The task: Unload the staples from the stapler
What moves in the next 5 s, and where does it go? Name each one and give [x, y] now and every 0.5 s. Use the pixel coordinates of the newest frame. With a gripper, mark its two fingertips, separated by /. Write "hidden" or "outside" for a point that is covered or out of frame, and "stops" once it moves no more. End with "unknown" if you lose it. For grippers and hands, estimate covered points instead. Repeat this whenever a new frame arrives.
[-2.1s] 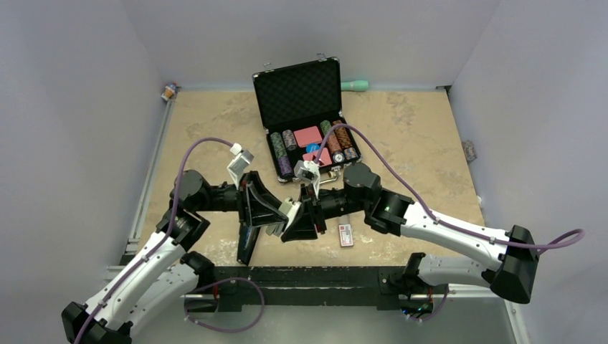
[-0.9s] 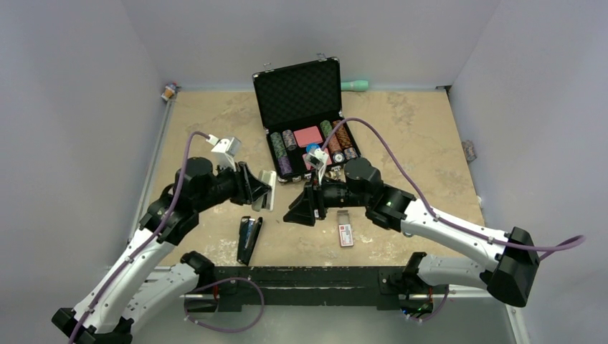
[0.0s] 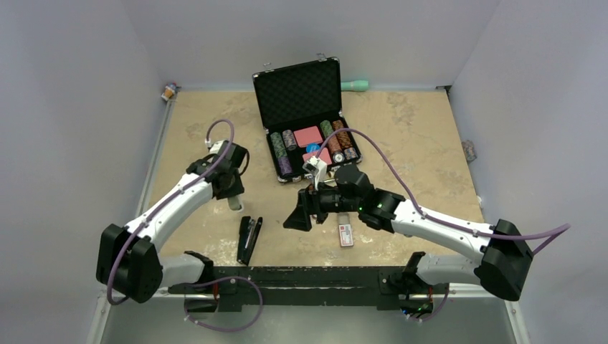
pale green and white stapler: [234, 198] [251, 188] [264, 189] stops
robot's left gripper: [227, 193]/[236, 191] [244, 184]/[253, 182] [236, 185]/[262, 178] [229, 176]/[257, 169] [220, 187]/[250, 185] [220, 190]/[249, 188] [225, 193]/[253, 193] stops
robot's right gripper: [284, 224]/[296, 212] [294, 219]/[312, 210] [305, 215]/[327, 208] [321, 220]/[345, 219] [327, 229]/[351, 227] [331, 232]/[353, 232] [337, 238]/[349, 237] [333, 233]/[343, 231] [302, 218]/[311, 214] [300, 228]/[311, 220] [308, 228]/[326, 219]

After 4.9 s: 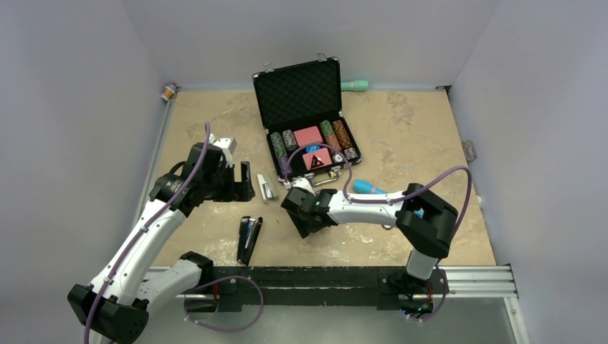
robot's right gripper: [307, 229]/[324, 219] [303, 221]/[319, 214] [288, 240]/[297, 239] [290, 240]/[298, 239] [296, 240]/[302, 240] [295, 239]/[299, 239] [297, 239]/[298, 239] [297, 239]/[297, 239] [293, 232]/[293, 232] [298, 209]/[298, 209] [295, 207]/[295, 207]

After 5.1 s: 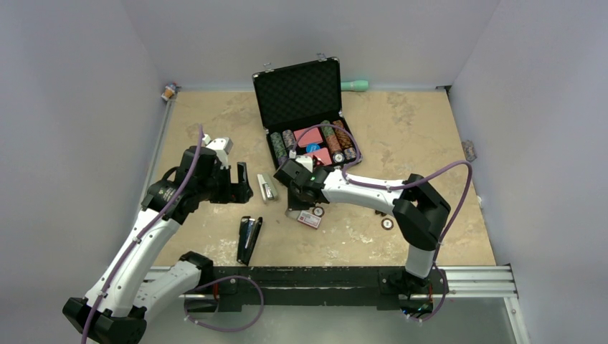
robot's left gripper: [225, 192]/[252, 193] [225, 192]/[252, 193] [225, 192]/[252, 193] [227, 191]/[254, 192] [227, 191]/[254, 192] [244, 197]/[264, 195] [259, 201]/[268, 200] [274, 211]/[274, 211] [277, 211]/[277, 211] [285, 210]/[285, 210] [292, 210]/[292, 210]
robot's right gripper: [294, 207]/[294, 207] [292, 207]/[295, 207] [290, 208]/[298, 208] [287, 215]/[297, 213] [286, 217]/[296, 216] [281, 215]/[298, 212] [280, 213]/[300, 210] [281, 206]/[303, 206] [279, 211]/[297, 212] stops

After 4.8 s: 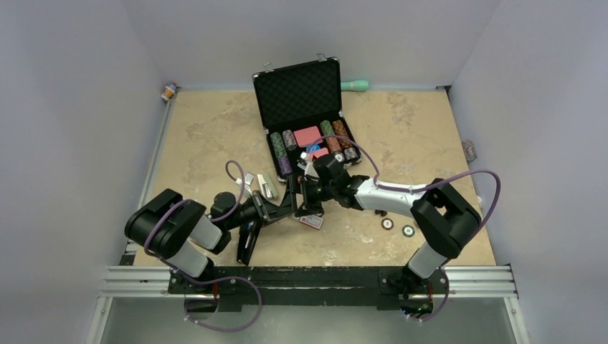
robot's left gripper: [291, 212]/[291, 212] [295, 212]/[295, 212] [296, 210]/[296, 210] [297, 209]/[297, 209] [297, 208]/[297, 208] [297, 208]/[297, 208] [297, 208]/[297, 208] [295, 195]/[295, 195] [271, 197]/[271, 197] [271, 207]/[271, 207] [277, 206]/[277, 206]
robot's right gripper: [277, 213]/[295, 214] [278, 214]/[295, 215] [277, 214]/[295, 215] [278, 213]/[296, 214] [279, 211]/[297, 212] [280, 210]/[298, 211] [277, 206]/[296, 207] [293, 193]/[314, 194] [328, 218]/[334, 219] [330, 227]/[330, 227] [328, 227]/[328, 227]

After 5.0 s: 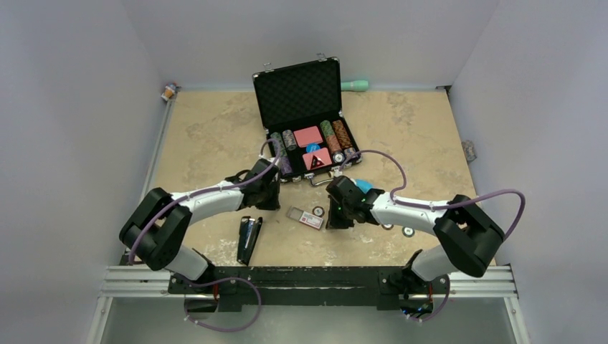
robot's left gripper: [278, 206]/[278, 206] [286, 206]/[286, 206] [287, 207]/[287, 207] [281, 209]/[281, 209] [289, 212]/[289, 212] [294, 213]/[294, 213] [296, 213]/[296, 213] [293, 214]/[293, 214] [282, 218]/[282, 218] [259, 213]/[277, 214] [234, 196]/[262, 197]
robot's right gripper: [328, 226]/[328, 226] [324, 223]/[324, 223] [324, 221]/[324, 221] [324, 221]/[324, 221] [322, 220]/[322, 220] [321, 219]/[321, 219] [320, 219]/[320, 219] [317, 217]/[317, 217] [312, 214]/[312, 214] [306, 201]/[327, 200] [302, 167]/[330, 166]

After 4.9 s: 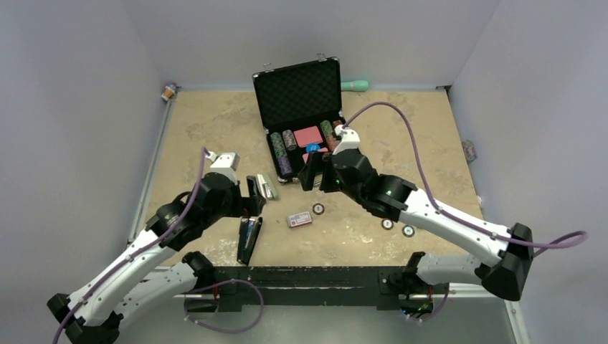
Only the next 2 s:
robot's left gripper: [236, 198]/[264, 200] [219, 181]/[250, 181] [202, 176]/[233, 174] [188, 160]/[217, 156] [196, 156]/[224, 154]
robot's right gripper: [300, 174]/[327, 172] [324, 148]/[353, 153] [335, 164]/[360, 162] [337, 181]/[357, 173] [338, 183]/[357, 176]

